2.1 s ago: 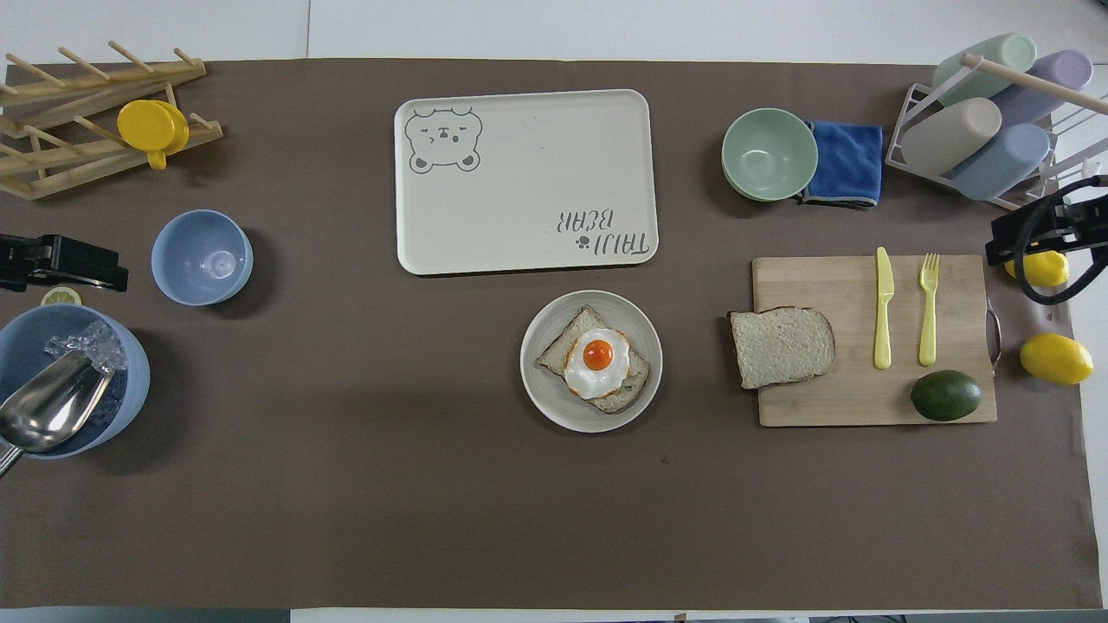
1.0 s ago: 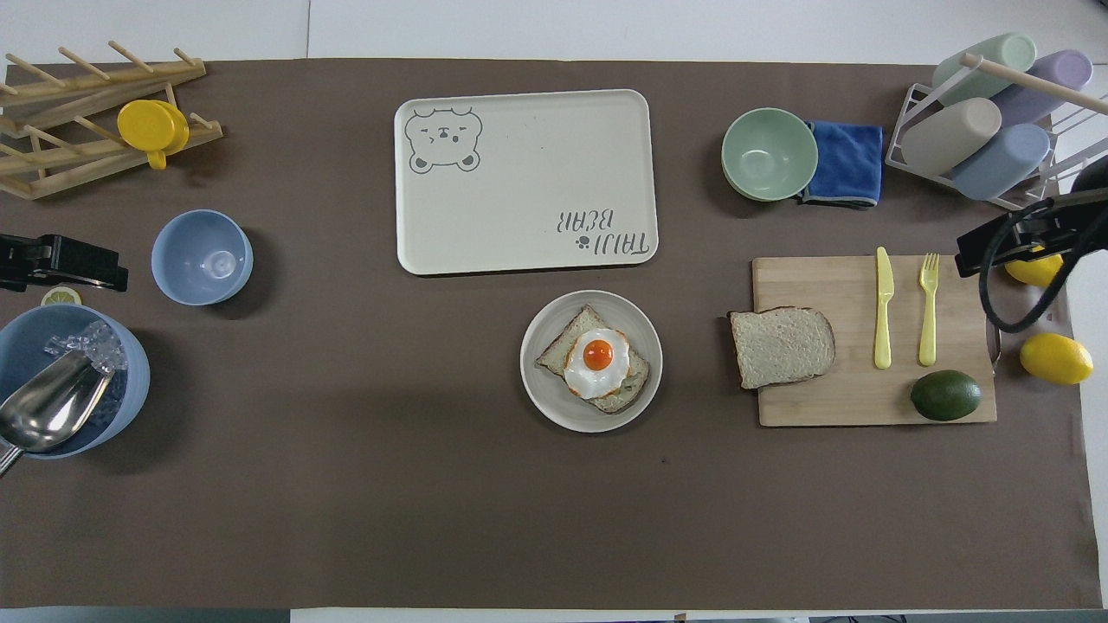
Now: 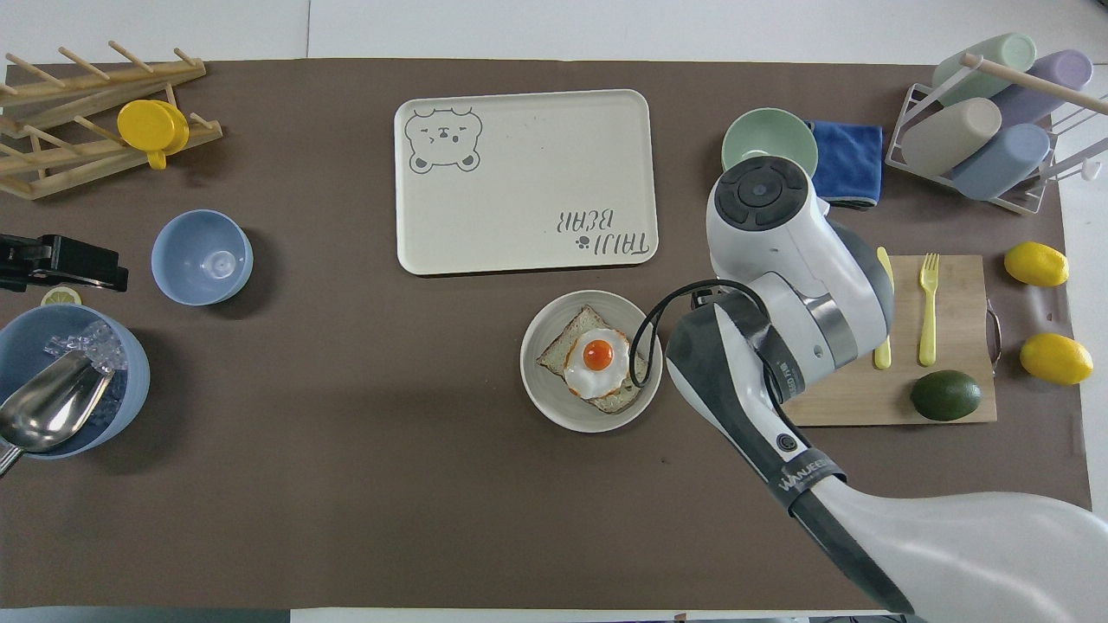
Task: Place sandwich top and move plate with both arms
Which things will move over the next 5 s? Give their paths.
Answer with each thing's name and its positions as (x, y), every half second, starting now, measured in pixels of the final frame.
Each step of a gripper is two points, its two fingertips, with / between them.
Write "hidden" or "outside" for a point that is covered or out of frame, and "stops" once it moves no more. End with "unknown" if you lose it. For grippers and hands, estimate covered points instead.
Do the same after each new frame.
plain bread slice: hidden hidden hidden hidden (781, 346) (788, 344) hidden (620, 348) hidden (601, 360) (601, 362)
robot's right gripper: (787, 300)/(720, 316) (783, 327)/(720, 343) (782, 334)/(720, 350) (784, 336)/(725, 351) (787, 338)/(732, 355) (781, 341)/(752, 352) (757, 339)/(747, 343) (653, 350)/(646, 353) (629, 348)/(623, 350) (606, 353)/(600, 355) (593, 359)/(564, 367)

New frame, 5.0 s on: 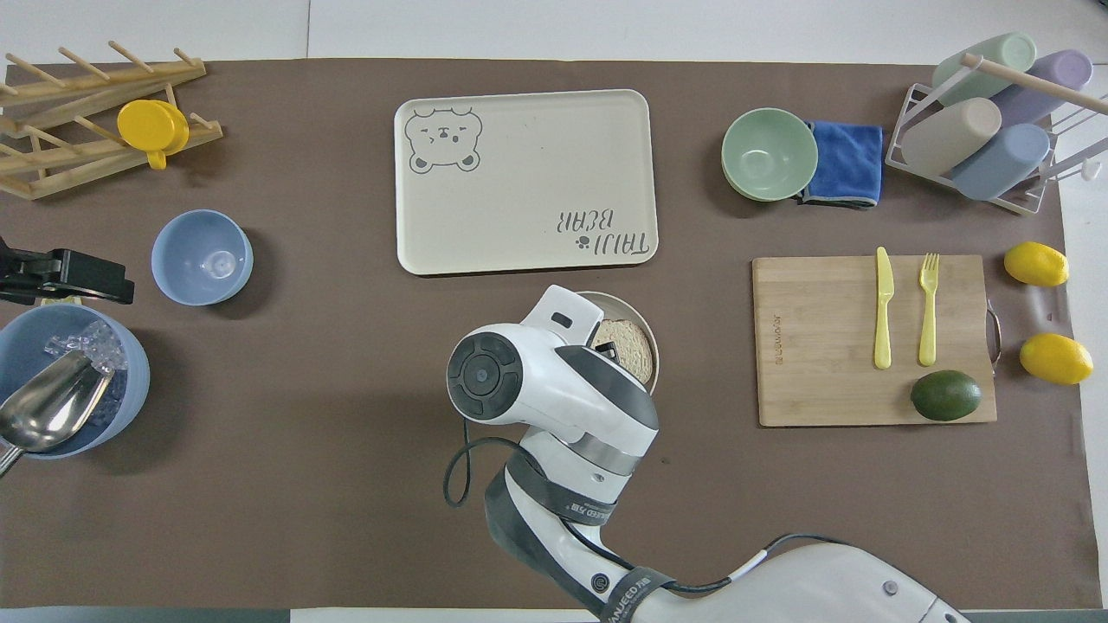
robot's left gripper: (120, 290)/(27, 292) (125, 287)/(33, 289) (240, 281)/(160, 284) (446, 291)/(381, 300) (501, 323)/(441, 330) (532, 344)/(472, 347) (534, 348)/(479, 355) (538, 359)/(494, 363) (533, 362)/(517, 364) (525, 362)/(524, 363) (522, 353)/(520, 354)
robot's right gripper: (593, 359)/(564, 367) (615, 327)/(545, 333) (828, 292)/(741, 285) (1013, 288)/(919, 282) (1041, 296)/(949, 296) (1060, 310)/(968, 313) (1060, 293)/(970, 296) outside/(1019, 288) (1100, 285)/(1006, 276) (1105, 282)/(1010, 271) (1106, 273)/(1010, 266)

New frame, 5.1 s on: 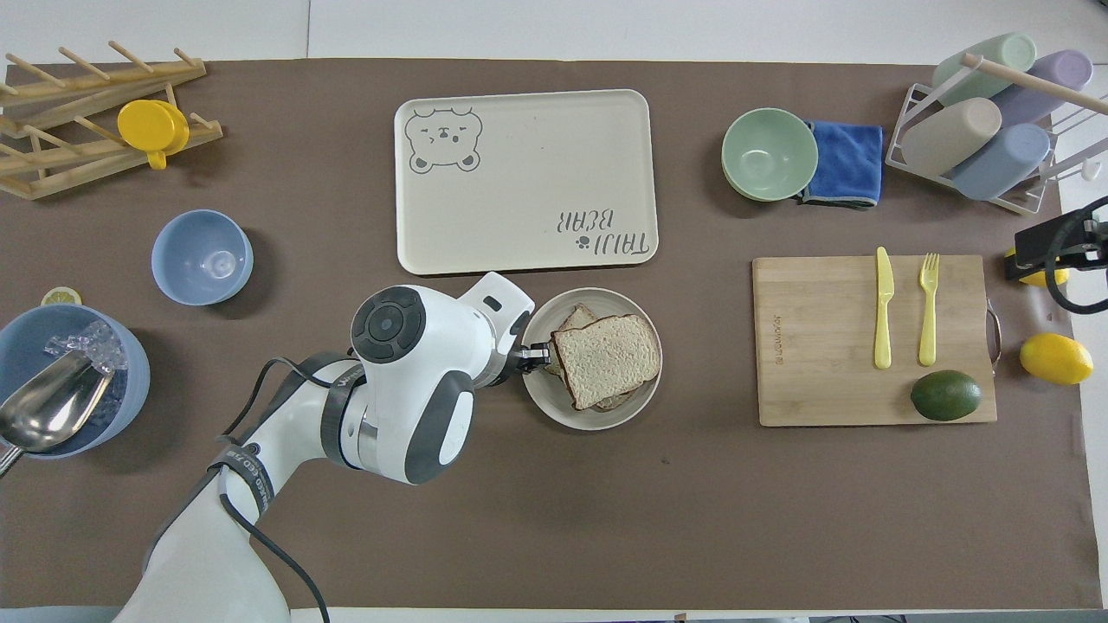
plain bread slice: (606, 358) (532, 220) (528, 183) (525, 171) stops
round white plate: (590, 358) (518, 230) (516, 193) (514, 180) stops
bread slice with fried egg: (590, 358) (518, 229) (516, 192) (514, 180) stops
robot's left gripper: (516, 345)/(514, 345) (443, 244)/(441, 245) (445, 201)/(443, 202) (453, 202)/(452, 202) (466, 190)/(425, 210) (392, 156)/(341, 187) (305, 152)/(245, 185) (234, 169)/(164, 201) (68, 236)/outside (67, 306)/outside (89, 304)/outside

